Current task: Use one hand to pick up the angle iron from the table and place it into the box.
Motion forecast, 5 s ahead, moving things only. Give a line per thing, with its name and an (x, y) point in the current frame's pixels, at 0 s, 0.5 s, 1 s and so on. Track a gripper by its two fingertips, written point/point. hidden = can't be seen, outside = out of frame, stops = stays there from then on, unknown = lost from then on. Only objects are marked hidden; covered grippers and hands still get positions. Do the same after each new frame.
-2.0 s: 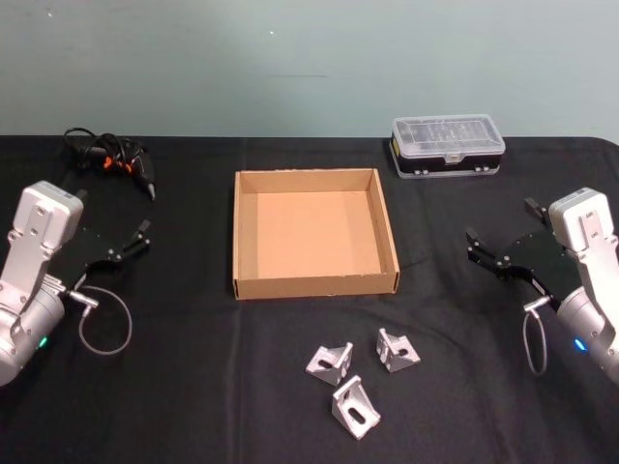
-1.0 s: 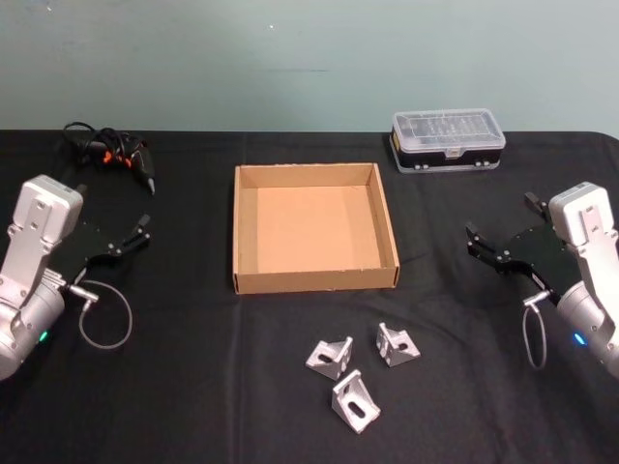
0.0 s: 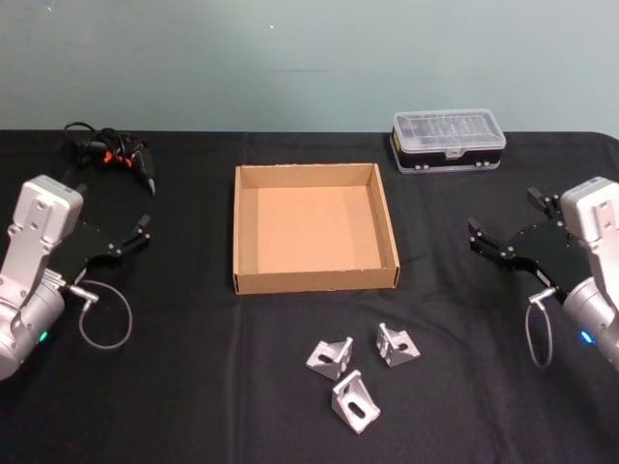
silver angle bracket: (397, 348) (397, 348) (397, 348) (397, 348) (397, 348) (397, 348) (395, 348) (393, 347) (398, 344) (404, 336) (418, 267)
robot's right gripper: (475, 225)/(531, 195) (479, 219)/(536, 185) (443, 267)/(491, 225) (401, 330)/(438, 290) (390, 363)/(423, 321) (389, 367)/(422, 325) (380, 371)/(412, 329) (380, 369)/(403, 338) (390, 358)/(398, 346) (395, 352)/(400, 345) (410, 282)/(416, 275)

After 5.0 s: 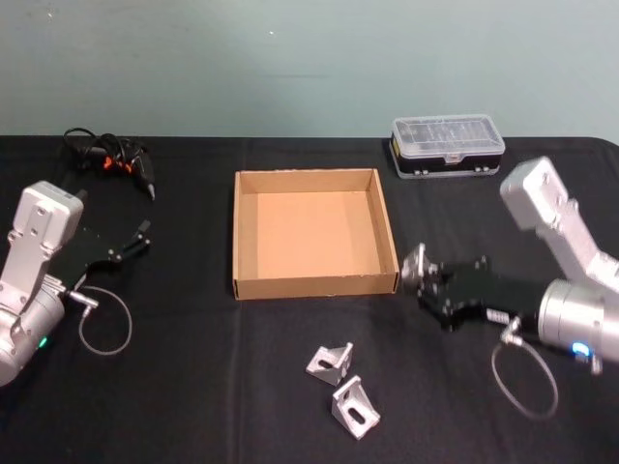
silver angle bracket: (418, 267) (381, 192) (349, 204) (352, 215) (356, 225) (362, 227) (358, 233) (349, 242) stops
robot's right gripper: (410, 282)/(416, 275) (374, 211)/(380, 204) (343, 219)/(348, 214) (342, 233)/(348, 227) (338, 242)/(353, 226) (333, 252)/(362, 221) (330, 263)/(357, 227) (333, 261)/(357, 223) (340, 250)/(367, 208) (360, 282)/(391, 237) (352, 347)/(381, 297)

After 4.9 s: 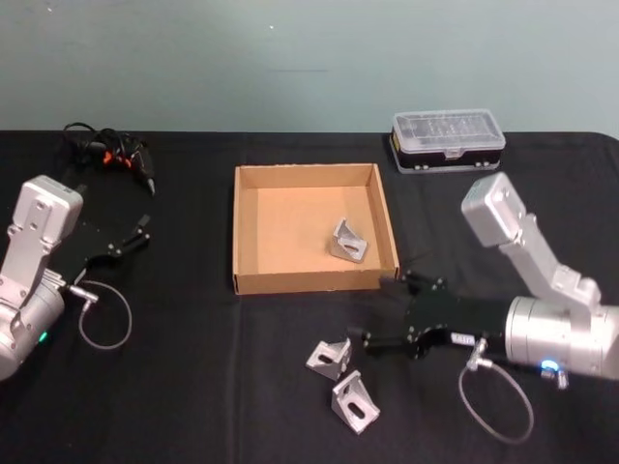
silver angle bracket: (355, 405) (355, 405) (355, 405) (355, 405) (355, 405) (355, 405) (355, 405) (352, 404) (344, 354) (336, 293) (328, 232)
robot's right gripper: (354, 335)/(384, 286) (347, 382)/(377, 331) (342, 413)/(372, 359) (344, 433)/(373, 377) (343, 439)/(372, 383) (338, 434)/(366, 378) (337, 429)/(361, 381) (342, 418)/(355, 391) (343, 402)/(357, 374) (360, 301)/(376, 275) (317, 242)/(332, 219)

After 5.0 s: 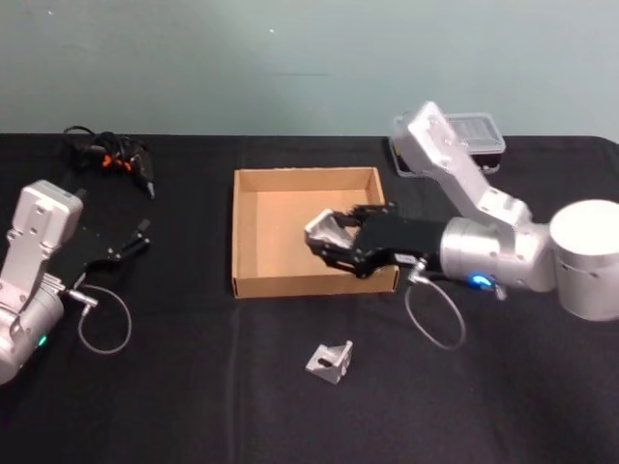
silver angle bracket: (328, 232) (311, 232) (301, 235) (304, 244) (306, 251) (306, 255) stops
robot's right gripper: (317, 242)/(332, 219) (293, 237)/(308, 216) (291, 249)/(305, 229) (295, 252)/(308, 233) (291, 258)/(312, 228) (296, 245)/(327, 201) (318, 280)/(351, 230) (334, 349)/(367, 296) (344, 386)/(375, 333) (346, 399)/(377, 348) (334, 393)/(365, 344)

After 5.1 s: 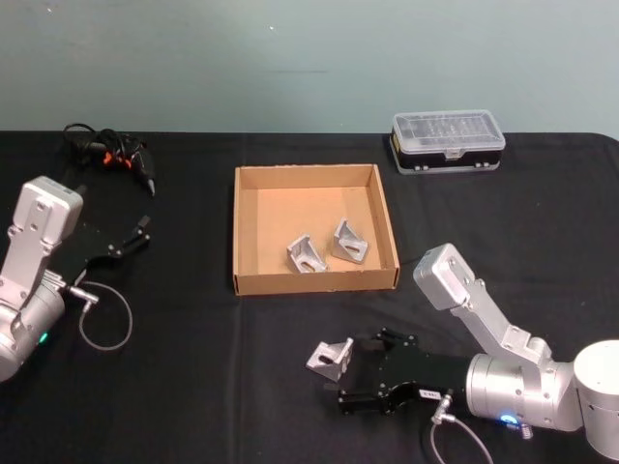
silver angle bracket: (331, 362) (331, 362) (331, 362) (339, 338) (352, 300) (372, 243) (364, 213) (349, 196) (341, 190) (348, 194) (350, 207)
robot's right gripper: (331, 393)/(362, 343) (319, 387)/(349, 338) (318, 379)/(343, 338) (324, 369)/(338, 347) (332, 334)/(347, 311) (373, 242)/(390, 221) (366, 211)/(382, 193) (342, 197)/(357, 181) (334, 191)/(350, 176) (341, 195)/(357, 180) (339, 201)/(361, 181)

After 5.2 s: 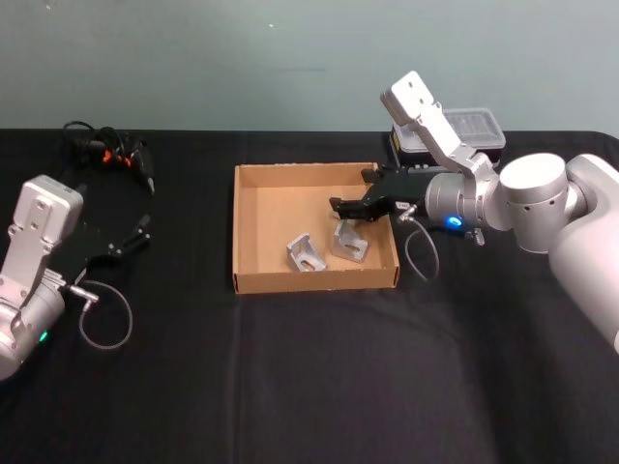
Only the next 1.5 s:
robot's right gripper: (336, 206)/(364, 179) (335, 195)/(373, 161) (397, 202)/(442, 166) (443, 236)/(492, 203)

